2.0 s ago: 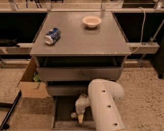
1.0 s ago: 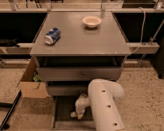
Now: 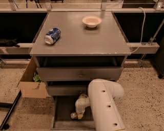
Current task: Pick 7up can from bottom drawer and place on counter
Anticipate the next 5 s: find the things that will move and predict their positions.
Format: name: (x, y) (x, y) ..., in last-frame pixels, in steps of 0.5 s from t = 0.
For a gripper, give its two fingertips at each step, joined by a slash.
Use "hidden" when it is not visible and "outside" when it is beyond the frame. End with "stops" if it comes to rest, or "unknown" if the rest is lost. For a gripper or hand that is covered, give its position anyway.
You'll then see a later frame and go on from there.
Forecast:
crumpled 7up can: (77, 115) (78, 115) (81, 116) (83, 118) (84, 121) (85, 123) (86, 118) (89, 121) (88, 124) (93, 120) (100, 117)
robot gripper: (80, 119)/(80, 113) (81, 119)/(81, 112) (83, 120)/(83, 113) (86, 123)/(86, 115) (87, 126)/(87, 118) (87, 128)/(87, 120) (88, 124)/(88, 115) (92, 128)/(92, 115) (91, 130)/(91, 118) (96, 127)/(95, 113) (102, 125)/(101, 110)

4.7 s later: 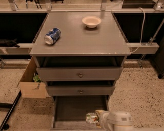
crumpled 7up can: (95, 118) (100, 117) (101, 116) (95, 111) (91, 104) (86, 98) (81, 93) (80, 90) (79, 87) (76, 81) (74, 72)
robot gripper: (98, 126)/(97, 112) (103, 124)/(101, 110) (104, 124)/(102, 109) (99, 118)/(96, 103) (94, 111)/(92, 96) (90, 105)/(88, 90) (85, 100)/(83, 86) (84, 97)/(82, 83) (83, 94)/(80, 80) (80, 88)/(77, 73) (78, 79)/(76, 64)

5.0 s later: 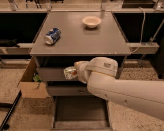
crumpled 7up can: (74, 72) (72, 62) (70, 51) (72, 35) (68, 36) (66, 37) (70, 34) (73, 32) (82, 19) (84, 18) (90, 15)
robot gripper: (78, 79)/(76, 64) (76, 69)/(74, 53) (75, 59)/(73, 43) (77, 44)/(76, 25) (74, 44)/(71, 25) (72, 45)/(69, 26) (75, 42)/(72, 24) (79, 39)/(76, 22) (87, 26)/(85, 9) (89, 25)/(87, 9) (94, 22)/(93, 8)

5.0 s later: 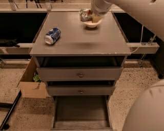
crumpled 7up can: (90, 15) (92, 17) (96, 23) (98, 27) (95, 29) (90, 33) (91, 34) (94, 33) (100, 31) (100, 31) (98, 31)
robot gripper: (94, 22)/(93, 8) (95, 24)/(94, 10) (100, 30)/(99, 16) (100, 34)/(101, 21) (99, 36)/(99, 24) (94, 40)/(93, 28) (94, 41)/(94, 29) (98, 40)/(97, 27) (104, 38)/(103, 25) (103, 37)/(103, 24) (102, 38)/(101, 25)

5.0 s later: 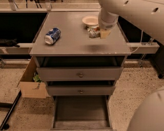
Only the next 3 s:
crumpled 7up can: (98, 31) (99, 32) (96, 34) (95, 35) (95, 36) stops
robot gripper: (102, 38)/(101, 25) (102, 38)/(102, 26) (100, 40)/(99, 28) (99, 41)/(98, 29) (99, 42)/(97, 30) stops

